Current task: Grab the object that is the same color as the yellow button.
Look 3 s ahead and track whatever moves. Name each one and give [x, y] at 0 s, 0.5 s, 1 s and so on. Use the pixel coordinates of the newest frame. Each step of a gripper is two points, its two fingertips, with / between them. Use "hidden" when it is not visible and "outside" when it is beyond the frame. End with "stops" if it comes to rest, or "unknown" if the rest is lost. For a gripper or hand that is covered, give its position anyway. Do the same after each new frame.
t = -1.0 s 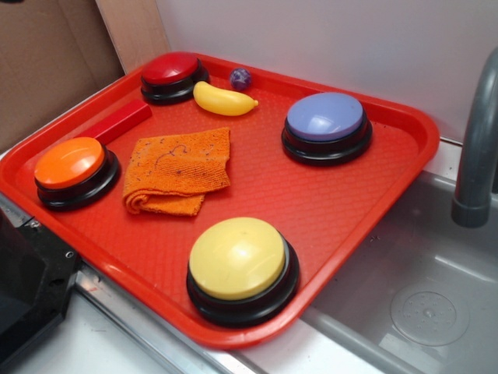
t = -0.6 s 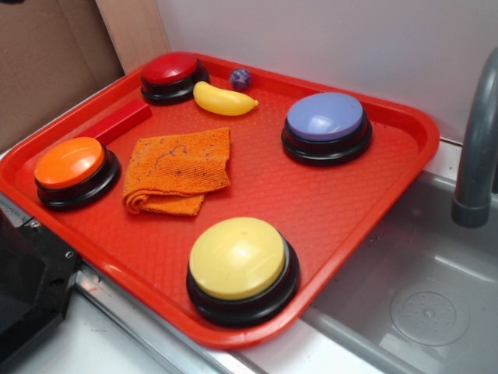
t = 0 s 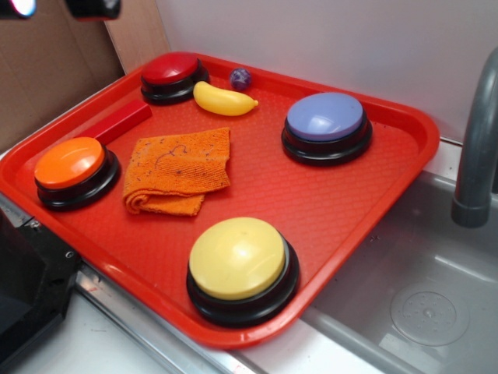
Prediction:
yellow toy banana: [224, 100] [224, 100] [224, 100] [224, 100] [231, 104] [205, 98] [169, 37]
small purple ball: [240, 79] [240, 79] [240, 79] [240, 79] hidden [244, 89] [267, 86]
robot's right gripper: [29, 7]/[99, 6] [137, 72]/[197, 54] [175, 86]/[222, 64] [200, 94]/[242, 73] [198, 122]/[241, 99] [187, 120]/[217, 107] [154, 49]/[194, 44]

